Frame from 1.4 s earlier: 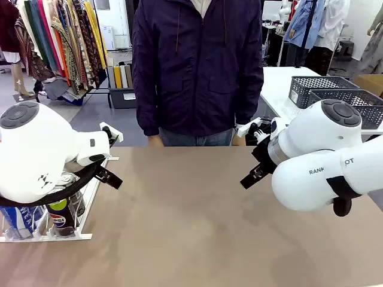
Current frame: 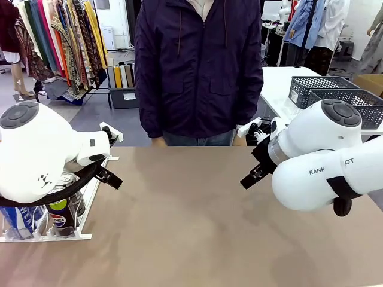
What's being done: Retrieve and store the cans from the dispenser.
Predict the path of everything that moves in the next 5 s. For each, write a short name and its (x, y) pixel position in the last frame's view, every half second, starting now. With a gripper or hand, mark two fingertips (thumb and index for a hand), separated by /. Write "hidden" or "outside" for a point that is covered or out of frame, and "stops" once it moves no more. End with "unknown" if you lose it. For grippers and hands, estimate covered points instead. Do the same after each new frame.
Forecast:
grey plastic basket: (348, 109) (348, 109) (348, 109) (348, 109) (348, 109) (328, 109) (327, 130) (310, 165) (311, 181) stops
hand on the left: (167, 154)/(163, 161) (193, 152)/(188, 160) (218, 151)/(213, 159) (252, 142)/(249, 151) (318, 106)/(326, 118) (310, 98)/(320, 107) (284, 108)/(292, 119) (265, 126)/(265, 142) (264, 136)/(263, 153) (204, 146)/(201, 157) (165, 153)/(161, 160)
hand on the right: (233, 149)/(238, 157) (242, 145)/(247, 153) (251, 141)/(257, 148) (265, 131)/(272, 136) (300, 96)/(310, 94) (287, 89)/(298, 88) (298, 102)/(309, 100) (304, 131)/(314, 129) (315, 142)/(320, 141) (266, 147)/(269, 152) (236, 150)/(240, 158)
robot's left gripper: (118, 187)/(99, 174) (123, 190)/(104, 178) (94, 161)/(95, 158) outside outside outside outside (48, 177)/(22, 172) (60, 190)/(33, 183) (65, 197)/(35, 192) (68, 201)/(35, 198)
robot's right gripper: (264, 171)/(244, 186) (261, 177)/(242, 191) (282, 161)/(273, 163) outside outside outside stops

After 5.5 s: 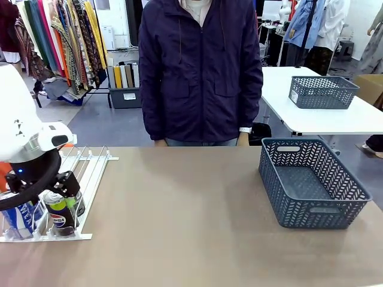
black Pepsi can: (60, 211) (61, 211) (61, 211) (61, 211) (29, 181) (23, 163) (60, 162) (138, 170) (197, 189) (198, 200) (198, 205)
black Pepsi can: (69, 195) (69, 195) (69, 195) (69, 195) (65, 207) (62, 211) stops
hand on the left: (168, 156)/(164, 164) (169, 157)/(165, 164) (170, 157)/(166, 165) (178, 157)/(174, 164) (183, 155)/(179, 163) (185, 155)/(181, 163) (194, 152)/(190, 160) (197, 151)/(192, 159) (187, 151)/(183, 159) (179, 152)/(175, 160) (178, 152)/(173, 161)
hand on the right: (236, 151)/(240, 159) (238, 150)/(242, 158) (241, 149)/(245, 156) (246, 148)/(250, 155) (251, 148)/(254, 156) (251, 148)/(255, 156) (260, 150)/(264, 158) (262, 151)/(266, 159) (253, 150)/(256, 158) (249, 150)/(252, 157) (249, 151)/(252, 159)
robot's left gripper: (70, 205)/(37, 202) (73, 205)/(41, 201) (70, 204)/(49, 202) (69, 203)/(48, 201) (38, 172)/(15, 170) (23, 149)/outside (31, 152)/(6, 153) (156, 160)/(132, 161) (210, 184)/(187, 180) (210, 196)/(189, 193) (210, 199)/(189, 196)

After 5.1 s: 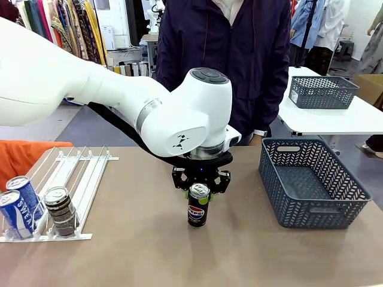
black Pepsi can: (198, 205) (196, 206) (196, 206) (196, 206) (242, 170) (301, 149) (308, 164) stops
hand on the left: (178, 152)/(174, 161) (179, 152)/(175, 161) (200, 161)/(182, 172) (210, 190)/(191, 200) (250, 154)/(246, 170) (297, 128)/(313, 141) (307, 143)/(320, 153) (271, 131)/(281, 138) (195, 135)/(192, 140) (165, 157)/(161, 164) (167, 160)/(163, 167)
hand on the right: (249, 152)/(253, 160) (250, 152)/(254, 160) (251, 151)/(254, 159) (252, 148)/(256, 155) (253, 146)/(257, 154) (255, 146)/(258, 154) (254, 147)/(258, 155) (251, 148)/(255, 156) (241, 151)/(245, 159) (235, 150)/(238, 158) (239, 154)/(243, 162)
robot's left gripper: (210, 199)/(189, 196) (214, 170)/(181, 169) (138, 110)/(109, 127) outside outside outside outside (39, 155)/outside (42, 159)/(1, 166) (74, 172)/(38, 177) (78, 191)/(43, 194)

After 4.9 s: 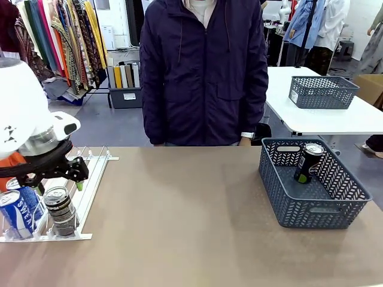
black Pepsi can: (62, 211) (62, 211) (62, 211) (61, 209) (59, 206) (59, 191) (60, 174) (61, 156) (174, 173) (199, 204) (195, 204)
hand on the left: (167, 160)/(163, 167) (169, 160)/(165, 167) (184, 157)/(179, 165) (191, 156)/(186, 164) (191, 156)/(187, 164) (190, 156)/(186, 164) (189, 156)/(185, 163) stops
hand on the right: (238, 154)/(242, 162) (244, 153)/(247, 161) (256, 154)/(259, 162) (261, 155)/(265, 163) stops
robot's left gripper: (80, 188)/(45, 191) (77, 203)/(42, 205) (78, 203)/(43, 207) (75, 207)/(51, 211) (73, 205)/(50, 209) (40, 161)/(13, 168) (29, 144)/(1, 152) (58, 147)/(32, 152) (183, 170)/(162, 168) (209, 207)/(191, 197) (206, 207)/(188, 197)

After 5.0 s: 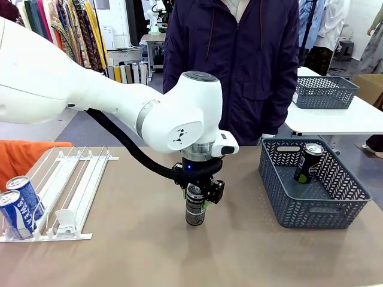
black Pepsi can: (195, 204) (195, 206) (195, 206) (196, 206) (249, 155) (279, 155) (283, 159) stops
hand on the left: (187, 155)/(183, 163) (187, 154)/(183, 161) (203, 138)/(201, 143) (207, 189)/(194, 195) (254, 140)/(253, 155) (283, 139)/(290, 148) (257, 134)/(257, 141) (202, 140)/(198, 148) (169, 154)/(164, 162) (163, 158)/(158, 166) (167, 158)/(162, 166)
hand on the right: (259, 155)/(263, 163) (259, 155)/(263, 163) (259, 155)/(262, 163) (257, 149)/(260, 157) (257, 148)/(261, 155) (257, 148)/(261, 155) (254, 150)/(257, 158) (245, 152)/(248, 160) (239, 151)/(242, 159) (239, 150)/(242, 158) (249, 146)/(254, 153)
robot's left gripper: (206, 207)/(188, 197) (211, 197)/(184, 184) (168, 138)/(138, 142) (36, 124)/(19, 151) (5, 129)/outside (9, 126)/outside (10, 128)/outside outside outside outside (9, 190)/outside

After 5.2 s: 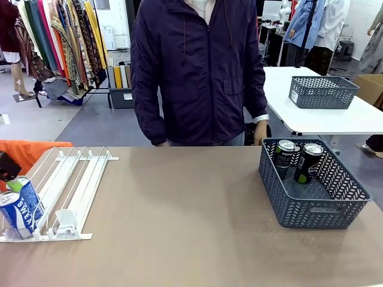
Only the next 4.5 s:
grey plastic basket: (312, 183) (312, 183) (315, 177) (326, 158) (340, 128) (342, 111) (349, 110) stops
black Pepsi can: (308, 163) (308, 163) (308, 157) (313, 141) (323, 117) (322, 105) (329, 104) stops
black Pepsi can: (283, 160) (283, 160) (284, 155) (293, 141) (314, 120) (322, 109) (332, 109) stops
hand on the left: (170, 157)/(166, 165) (237, 139)/(229, 157) (270, 136)/(266, 159) (281, 131)/(289, 149) (313, 115)/(325, 127) (328, 106)/(340, 114) (322, 109)/(325, 122) (235, 145)/(229, 154) (177, 152)/(173, 160) (169, 156)/(165, 164)
hand on the right: (256, 144)/(262, 149) (298, 137)/(315, 146) (318, 134)/(334, 143) (311, 123)/(320, 124) (309, 102)/(317, 101) (302, 91)/(312, 91) (301, 99)/(309, 100) (263, 137)/(263, 142) (247, 146)/(251, 153) (243, 148)/(247, 156)
robot's left gripper: (17, 190)/outside (30, 201)/outside (31, 204)/outside (26, 205)/(0, 207) (19, 205)/(12, 205) (14, 200)/(14, 200) (13, 199)/(13, 199) (20, 200)/(9, 200) (12, 177)/outside (1, 173)/outside

